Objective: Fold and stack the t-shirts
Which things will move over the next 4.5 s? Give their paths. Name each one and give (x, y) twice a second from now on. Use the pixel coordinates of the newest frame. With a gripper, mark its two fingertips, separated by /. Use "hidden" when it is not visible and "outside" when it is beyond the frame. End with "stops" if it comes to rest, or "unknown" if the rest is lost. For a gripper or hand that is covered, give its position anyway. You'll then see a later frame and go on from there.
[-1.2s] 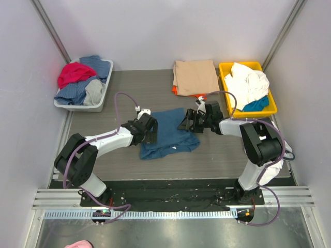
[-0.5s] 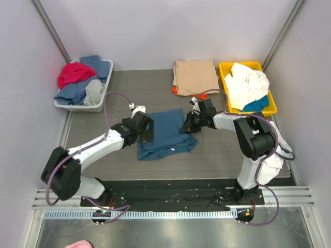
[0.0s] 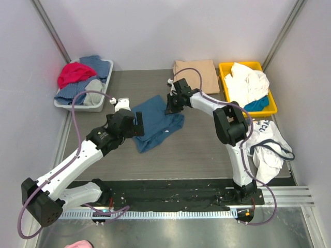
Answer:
folded blue t-shirt: (154, 123) (148, 108) (158, 91) (168, 81) (178, 76) (187, 72) (191, 74) (193, 76) (195, 77) (197, 79)
robot's left gripper: (122, 128)/(142, 127) (118, 138)/(137, 136) (116, 144)/(134, 141) (116, 150)/(135, 146) (118, 149)/(136, 146) (119, 149)/(137, 146) (120, 149)/(138, 146) (120, 150)/(138, 146) (120, 149)/(139, 146) (124, 141)/(142, 138)
robot's right gripper: (167, 114)/(167, 114) (162, 96)/(162, 95) (166, 77)/(166, 77) (180, 64)/(181, 64) (186, 61)/(186, 61) (200, 52)/(201, 52) (207, 66)/(208, 66) (215, 67)/(216, 67) (211, 68)/(227, 68) (205, 80)/(222, 83)

